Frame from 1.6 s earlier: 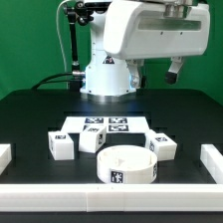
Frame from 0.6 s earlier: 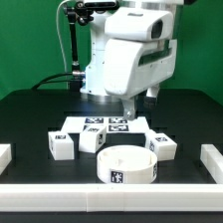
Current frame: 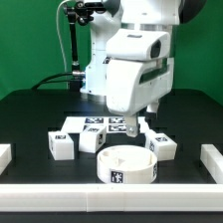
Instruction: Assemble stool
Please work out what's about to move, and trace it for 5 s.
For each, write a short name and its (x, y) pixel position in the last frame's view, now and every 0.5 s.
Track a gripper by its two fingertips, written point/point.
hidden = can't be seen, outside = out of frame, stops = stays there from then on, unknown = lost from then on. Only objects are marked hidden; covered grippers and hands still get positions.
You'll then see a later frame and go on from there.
round white stool seat: (127, 165) (127, 165) (127, 165) (128, 166) (126, 167) (125, 168) (149, 170) (177, 174) (186, 176) stops
gripper: (134, 132)/(148, 122) (129, 149)/(142, 137) (128, 158)/(139, 145) (125, 159)/(134, 149) (130, 155)/(130, 154) (130, 154)/(130, 154) (152, 156)/(152, 156) (184, 160)/(185, 160) (190, 163)/(190, 163) (191, 157)/(196, 146) (164, 141)/(175, 130)

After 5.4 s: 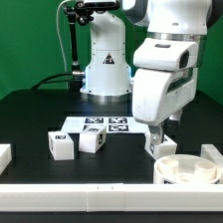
white tagged stool leg: (161, 145) (161, 145) (161, 145) (161, 145) (161, 145) (161, 145) (161, 145) (162, 145) (160, 135) (162, 127) (168, 125)
gripper: (158, 142)/(170, 131) (144, 144)/(175, 139) (146, 143)/(181, 140) (148, 140)/(183, 139) (144, 142)/(179, 141) (145, 145)/(179, 145) (148, 150)/(180, 148) (154, 150)/(175, 149) (155, 149)/(172, 148) (152, 123)/(171, 122) (156, 130)/(175, 129)

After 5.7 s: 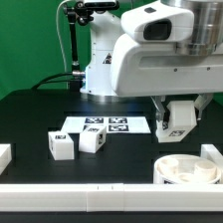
white tagged stool leg: (176, 122) (183, 127) (190, 131) (194, 137) (196, 143) (195, 142) (193, 139) (191, 144) (190, 150) (188, 151) (187, 153)
gripper: (166, 121)/(188, 119) (178, 121)/(201, 118) (180, 122)/(205, 120) (183, 130)/(206, 128) (182, 136)/(205, 135) (182, 133)/(205, 132) (181, 128)/(204, 127) (179, 134)/(201, 133) (178, 141)/(200, 140) (175, 142)/(197, 141) (165, 145)/(206, 143)

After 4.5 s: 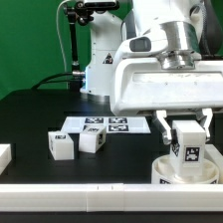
gripper: (175, 142)/(197, 141) (165, 145)/(206, 143) (160, 124)/(204, 122) (159, 122)/(204, 120) (161, 125)/(206, 120) (156, 121)/(203, 116) (157, 122)/(204, 118) (158, 121)/(203, 122) (162, 129)/(204, 133) (167, 139)/(204, 144) (174, 140)/(197, 142)

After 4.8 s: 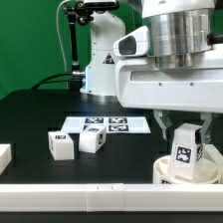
white tagged stool leg: (187, 153) (192, 154) (205, 155) (207, 155) stops
gripper: (174, 140)/(197, 143) (176, 140)/(198, 143) (193, 137)/(201, 143) (206, 136)/(205, 143) (208, 130)/(208, 142) (201, 128)/(219, 137) (201, 130)/outside (194, 134)/outside (190, 137)/outside (194, 142)/outside (198, 150)/(220, 138)

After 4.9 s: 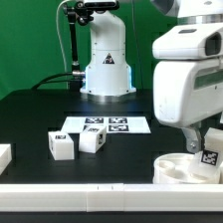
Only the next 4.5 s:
white tagged stool leg: (208, 155) (208, 156) (208, 156) (202, 157) (201, 158) (198, 158) (195, 157) (195, 156) (197, 155) (198, 154)
gripper: (197, 149)/(221, 136) (198, 153)/(213, 139) (200, 150)/(208, 143) (188, 150)/(204, 144) (185, 150)/(208, 148) (183, 150)/(208, 148) (186, 148)/(209, 148) (194, 147)/(211, 149) (201, 146)/(210, 150) (207, 146)/(210, 151)

